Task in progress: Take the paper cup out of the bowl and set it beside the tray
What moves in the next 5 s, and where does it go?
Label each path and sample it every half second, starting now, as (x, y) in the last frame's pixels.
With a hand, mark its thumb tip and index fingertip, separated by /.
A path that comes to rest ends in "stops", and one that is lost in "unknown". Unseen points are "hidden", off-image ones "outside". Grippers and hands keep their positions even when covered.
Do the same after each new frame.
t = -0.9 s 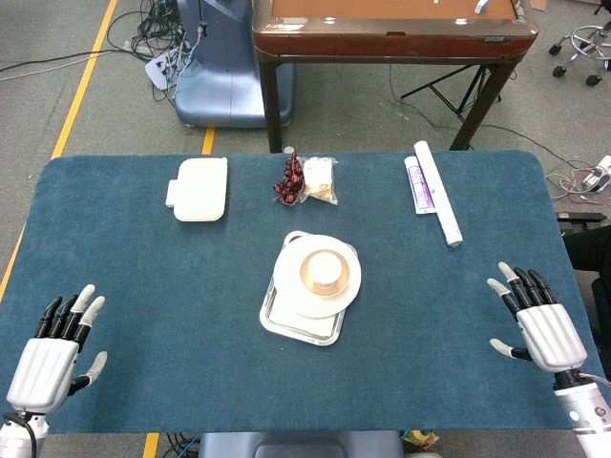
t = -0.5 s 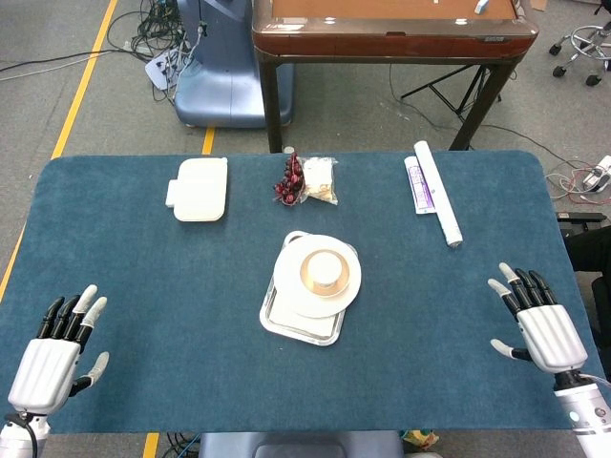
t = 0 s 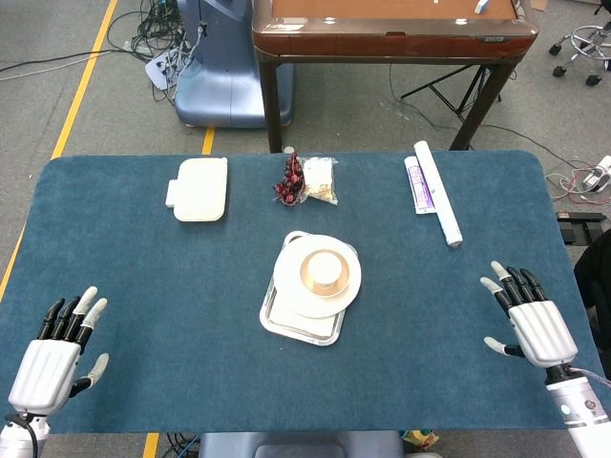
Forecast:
white paper cup: (325, 271) (325, 271) (325, 271) (325, 271) (325, 271) (325, 271) (325, 271) (325, 272) (322, 269) (334, 269) (368, 282)
left robot hand: (106, 356)/(105, 301) (98, 352)/(95, 297) (94, 350)/(90, 294) (90, 347)/(84, 292) (86, 346)/(79, 290) (82, 346)/(72, 290) (78, 346)/(67, 290) (77, 346)/(66, 290) (78, 346)/(67, 290) (79, 346)/(69, 290) (84, 347)/(76, 291)
right robot hand: (485, 339)/(482, 280) (476, 312)/(471, 252) (444, 294)/(433, 236) (406, 281)/(390, 226) (367, 280)/(347, 228) (341, 285)/(321, 235) (331, 287)/(311, 241) (328, 287)/(313, 248) (324, 283)/(311, 247) (336, 285)/(324, 248) (370, 299)/(358, 262)

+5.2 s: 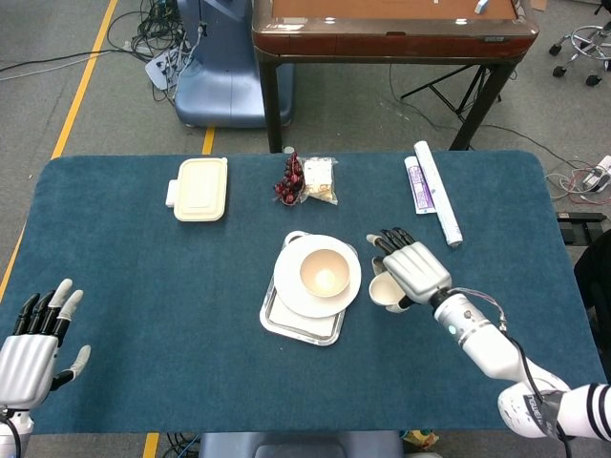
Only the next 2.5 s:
white paper cup: (387, 290) (406, 303) (395, 306) stops
left robot hand: (88, 347)/(80, 291) (89, 347)/(82, 292) (86, 347)/(77, 291) (84, 346)/(75, 289) (90, 348)/(84, 292) (98, 349)/(95, 294)
right robot hand: (388, 308)/(376, 270) (406, 321)/(396, 283) (396, 321)/(384, 284) (397, 319)/(374, 269) (419, 315)/(398, 256) (478, 326)/(476, 262)

